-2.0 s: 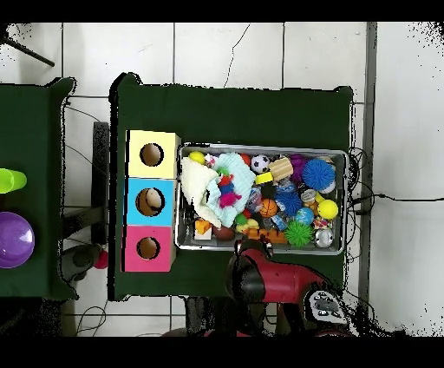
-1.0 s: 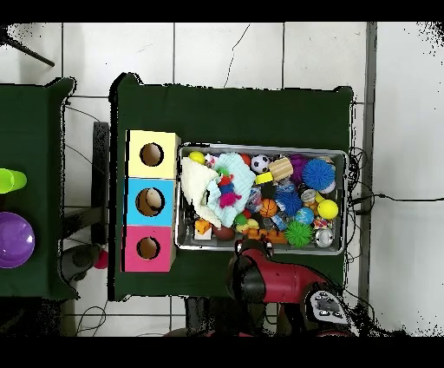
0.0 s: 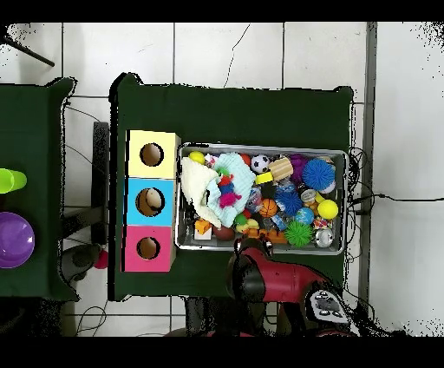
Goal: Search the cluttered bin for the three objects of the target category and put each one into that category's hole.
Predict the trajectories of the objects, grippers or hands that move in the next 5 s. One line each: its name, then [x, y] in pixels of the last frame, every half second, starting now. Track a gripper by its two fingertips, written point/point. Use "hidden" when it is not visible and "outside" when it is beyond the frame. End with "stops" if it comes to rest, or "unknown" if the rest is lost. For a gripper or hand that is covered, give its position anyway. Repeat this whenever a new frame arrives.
gripper: [251, 235]/[263, 234] [251, 231]/[263, 230] [250, 226]/[263, 226] [247, 225]/[260, 225] [246, 226]/[259, 226] [240, 237]/[253, 237] [240, 238]/[252, 238] [243, 233]/[255, 232] [247, 229]/[260, 228] [249, 234]/[262, 233] [251, 235]/[264, 235]

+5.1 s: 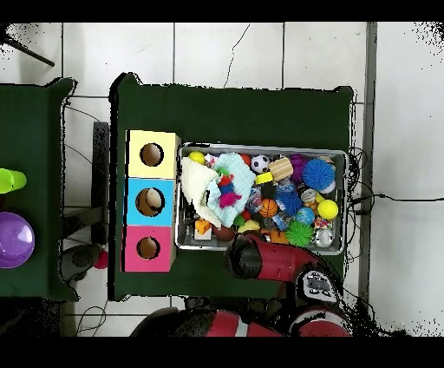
gripper: [251, 235]/[264, 235] [251, 233]/[264, 233] [248, 225]/[261, 226] [242, 218]/[255, 218] [239, 215]/[251, 215] [233, 220]/[246, 220] [234, 224]/[246, 223] [239, 227]/[252, 226] [244, 229]/[256, 228] [251, 227]/[251, 227] [251, 224]/[251, 224]

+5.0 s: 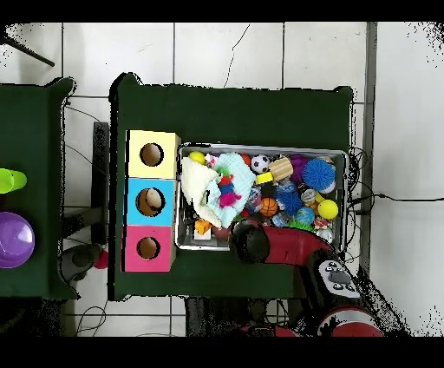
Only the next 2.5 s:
gripper: [251, 224]/[251, 224] [249, 220]/[249, 220] [249, 216]/[249, 216] [247, 207]/[247, 207] [242, 202]/[242, 202] [223, 197]/[223, 197]

